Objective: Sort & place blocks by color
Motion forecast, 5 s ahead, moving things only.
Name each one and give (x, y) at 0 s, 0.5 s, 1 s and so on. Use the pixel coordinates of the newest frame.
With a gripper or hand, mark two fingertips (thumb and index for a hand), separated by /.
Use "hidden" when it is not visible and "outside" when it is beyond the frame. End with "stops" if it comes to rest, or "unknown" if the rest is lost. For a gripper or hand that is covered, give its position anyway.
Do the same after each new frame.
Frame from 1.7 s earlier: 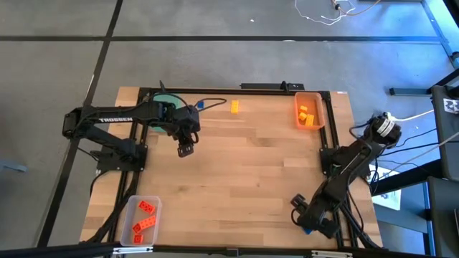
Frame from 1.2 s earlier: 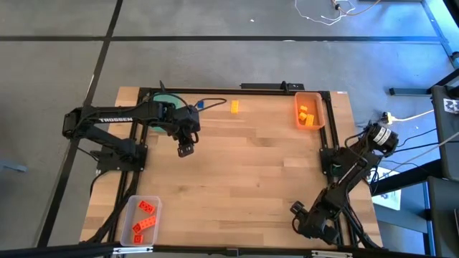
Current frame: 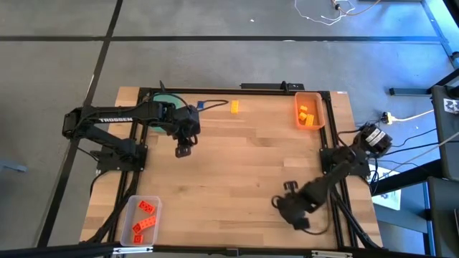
long blue block: hidden hidden (241, 148) (240, 142) (238, 138) (237, 137) (237, 137) (234, 137) (224, 133) hidden hidden
robot's left gripper: (193, 138)/(193, 146) (200, 132)/(198, 141) (214, 135)/(209, 143) (225, 133)/(220, 142) (227, 134)/(222, 142) (234, 137)/(229, 143) (238, 136)/(233, 143) (239, 137)/(236, 140) (228, 132)/(226, 135) (201, 113)/(201, 116) (169, 106)/(172, 108)
robot's right gripper: (290, 213)/(288, 206) (264, 189)/(264, 183) (242, 160)/(242, 154) (237, 149)/(236, 143) (235, 143)/(234, 137) (233, 142)/(232, 136) (232, 142)/(231, 137) (232, 143)/(230, 137) (233, 137)/(231, 128) (242, 115)/(242, 105) (244, 112)/(244, 101)

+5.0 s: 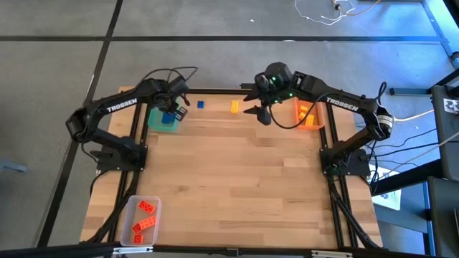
robot's left gripper: (169, 106)/(172, 108) (162, 116)/(165, 117) (163, 112)/(170, 115) (176, 95)/(184, 98) (188, 93)/(194, 98) stops
robot's right gripper: (244, 112)/(244, 101) (244, 112)/(244, 101) (244, 112)/(244, 101) (238, 105)/(245, 99) (235, 103)/(242, 97) (234, 115)/(235, 106) (234, 119)/(234, 110) (236, 121)/(237, 113) (233, 116)/(233, 107) (232, 114)/(233, 106) (240, 118)/(242, 111)

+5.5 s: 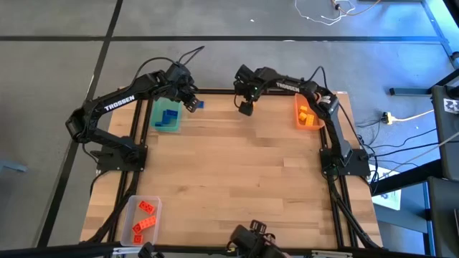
human hand: outside outside outside outside outside (234, 247)/(241, 251) (231, 245)/(240, 250) (236, 239)/(248, 246) (238, 237)/(264, 249) (239, 242)/(269, 250) (241, 246)/(267, 254)
robot's left gripper: (189, 94)/(195, 99) (190, 94)/(195, 99) (190, 94)/(195, 100) (197, 102)/(198, 109) (193, 97)/(195, 104) (193, 97)/(195, 104) (193, 97)/(195, 104) (193, 97)/(195, 104) (196, 93)/(198, 101) stops
robot's right gripper: (244, 109)/(247, 101) (236, 100)/(245, 97) (238, 96)/(248, 98) (246, 96)/(256, 98) (247, 93)/(257, 96) (248, 93)/(258, 96) (246, 104)/(256, 107) (248, 100)/(257, 104) (246, 105)/(255, 109) (249, 107)/(254, 109) (250, 108)/(257, 108)

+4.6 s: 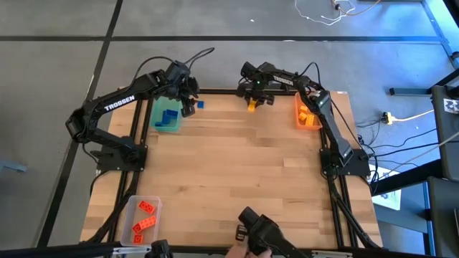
yellow block: (252, 105) (252, 107) (252, 107) (261, 103) (267, 99) (277, 98) (297, 109) (306, 113) stops
human hand: (240, 243)/(270, 250) (242, 247)/(267, 254) (249, 256)/(271, 254) outside outside outside outside outside outside outside outside
robot's right gripper: (249, 107)/(254, 109) (250, 108)/(257, 108) (251, 109)/(256, 108) (262, 105)/(267, 102) (262, 102)/(266, 98) (276, 99)/(281, 95) (307, 110)/(313, 107) (305, 114)/(314, 111) (300, 116)/(309, 114) (302, 115)/(312, 114) (300, 101)/(310, 100)

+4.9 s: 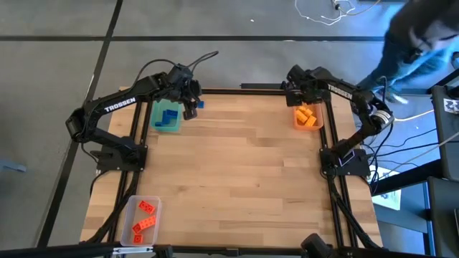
robot's left gripper: (199, 96)/(200, 104) (202, 91)/(206, 98) (204, 101)/(209, 105) (199, 101)/(205, 106) (202, 107)/(207, 111) (207, 113)/(211, 118) (206, 108)/(210, 114) (206, 111)/(209, 117) (205, 113)/(207, 117) (182, 104)/(186, 108) (165, 106)/(170, 109)
robot's right gripper: (303, 105)/(313, 104) (288, 94)/(297, 91) (283, 92)/(292, 89) stops

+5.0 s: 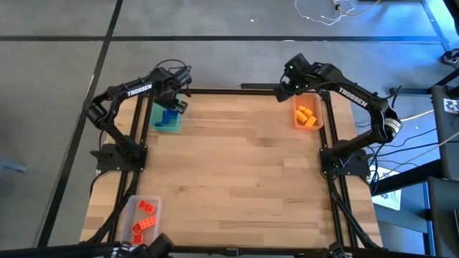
robot's left gripper: (165, 106)/(170, 109) (163, 104)/(171, 108) (168, 105)/(172, 107) (175, 106)/(175, 106) (179, 109)/(179, 109) (171, 115)/(171, 115) (160, 118)/(160, 118) (154, 120)/(154, 120) (167, 128)/(167, 128) (181, 141)/(181, 141) (183, 147)/(183, 147)
robot's right gripper: (282, 92)/(291, 88) (282, 92)/(291, 88) (282, 95)/(286, 92) (278, 102)/(278, 101) (300, 109)/(300, 109) (313, 121)/(313, 121) (313, 124)/(313, 124) (310, 125)/(310, 125) (299, 131)/(299, 131) (291, 136)/(291, 135) (290, 139)/(290, 139)

